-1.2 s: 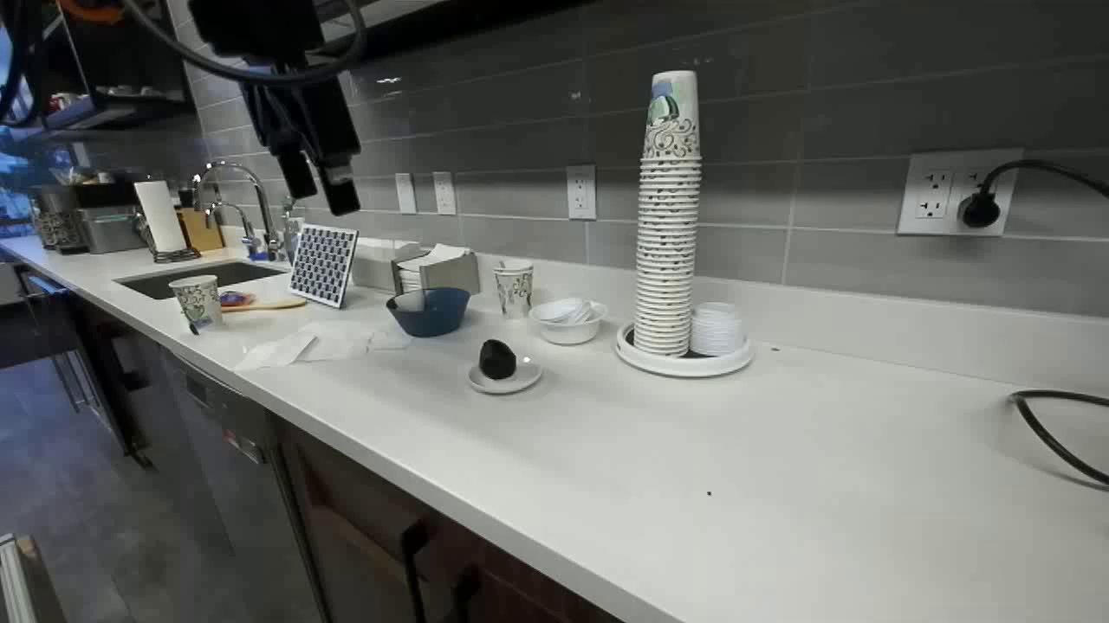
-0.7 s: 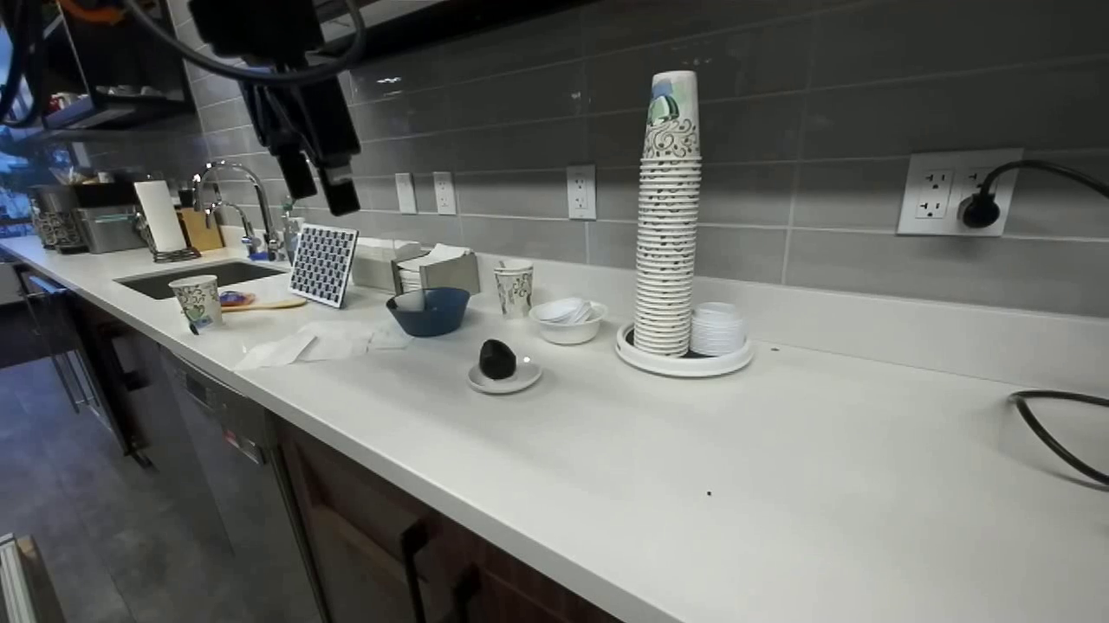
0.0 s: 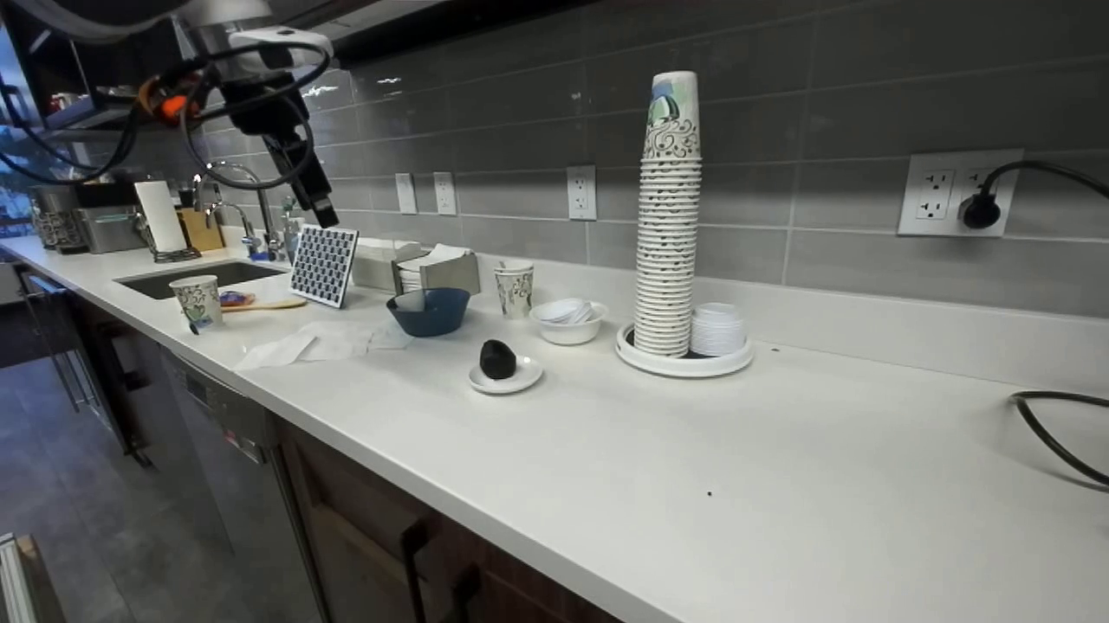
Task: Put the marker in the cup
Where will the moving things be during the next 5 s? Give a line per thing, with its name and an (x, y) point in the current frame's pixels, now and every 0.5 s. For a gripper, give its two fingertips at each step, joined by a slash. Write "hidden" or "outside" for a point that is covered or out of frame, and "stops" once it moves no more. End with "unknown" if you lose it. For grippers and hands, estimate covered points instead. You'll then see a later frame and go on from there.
gripper: (331, 225)/(314, 209) (353, 249)/(340, 232) (344, 259)/(338, 241) (357, 275)/(358, 255) (401, 289)/(398, 271) (418, 293)/(424, 277) (418, 304)/(431, 293) (423, 320)/(436, 311) (433, 325)/(438, 322) (430, 321)/(432, 319) (449, 263)/(451, 261)

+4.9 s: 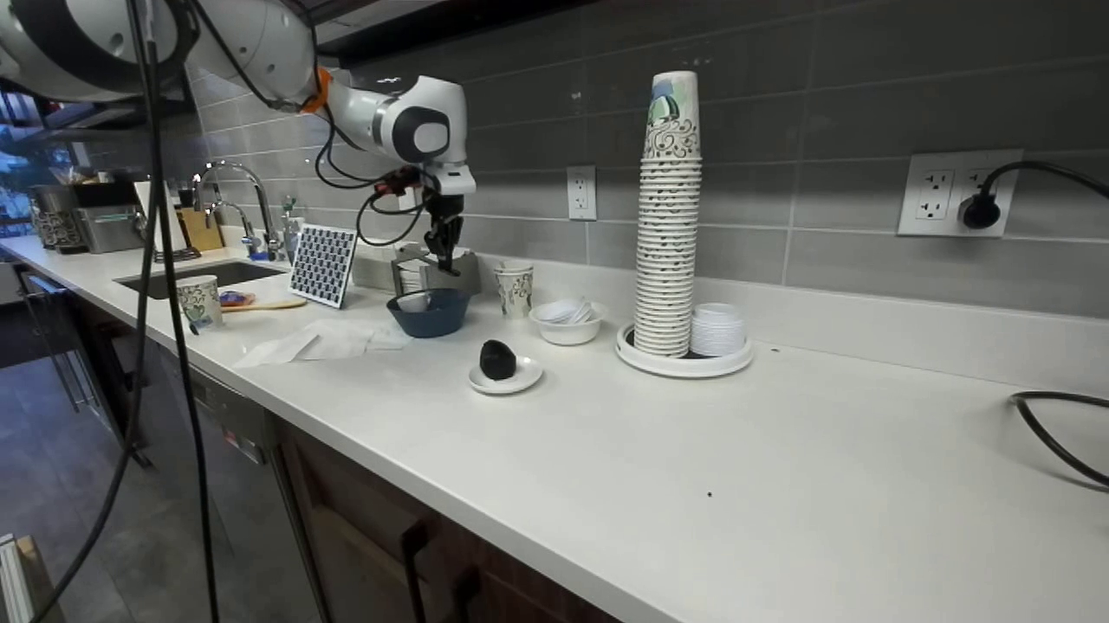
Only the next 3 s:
black marker: (440, 263) (451, 244) (472, 239) (493, 238) (501, 269) (502, 280) (502, 280)
gripper: (445, 272)/(447, 269) (465, 251)/(468, 247) (478, 247)/(481, 244) (503, 248)/(507, 244) (499, 263)/(519, 247) (481, 238)/(504, 211) (453, 245)/(463, 213)

